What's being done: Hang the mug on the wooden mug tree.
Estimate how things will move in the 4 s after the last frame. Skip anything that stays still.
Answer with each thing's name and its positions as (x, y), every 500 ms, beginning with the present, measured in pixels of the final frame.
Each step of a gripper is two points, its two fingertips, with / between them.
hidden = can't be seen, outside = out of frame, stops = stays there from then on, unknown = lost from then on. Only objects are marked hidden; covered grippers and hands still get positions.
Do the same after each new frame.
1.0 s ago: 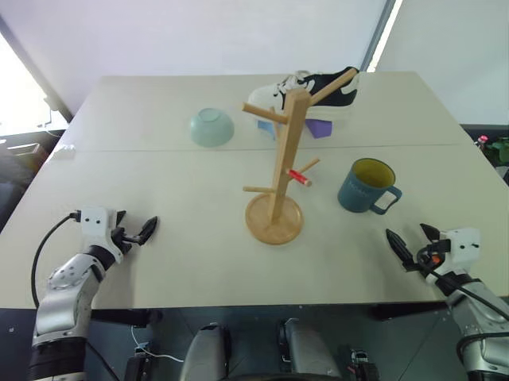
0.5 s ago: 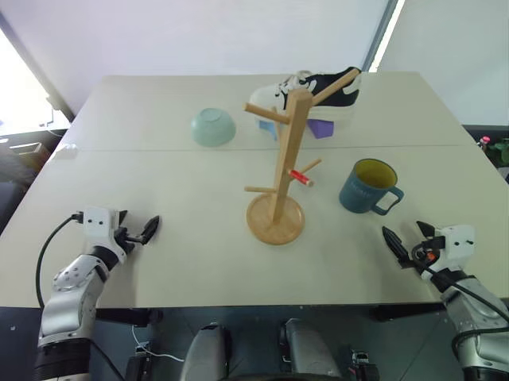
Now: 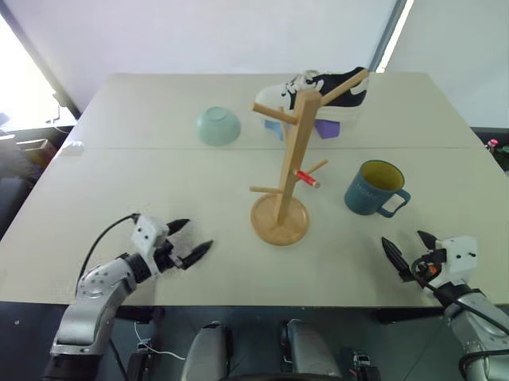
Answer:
dark teal mug: (371, 187) (371, 187) (371, 187) (369, 185) (359, 200) (327, 222) (303, 221) (293, 212) (283, 203)
left gripper: (190, 220)/(213, 240) (254, 229)/(266, 269) (254, 228)/(269, 267) (254, 225)/(269, 263) (241, 220)/(258, 254) (218, 210)/(236, 240) (216, 202)/(232, 234) (220, 196)/(234, 233) (225, 190)/(236, 232)
right gripper: (382, 237)/(418, 231) (386, 216)/(426, 216) (385, 203)/(425, 207) (381, 201)/(417, 206) (383, 201)/(390, 200) (351, 204)/(357, 201) (326, 198)/(333, 189) (315, 194)/(324, 174) (304, 190)/(315, 160)

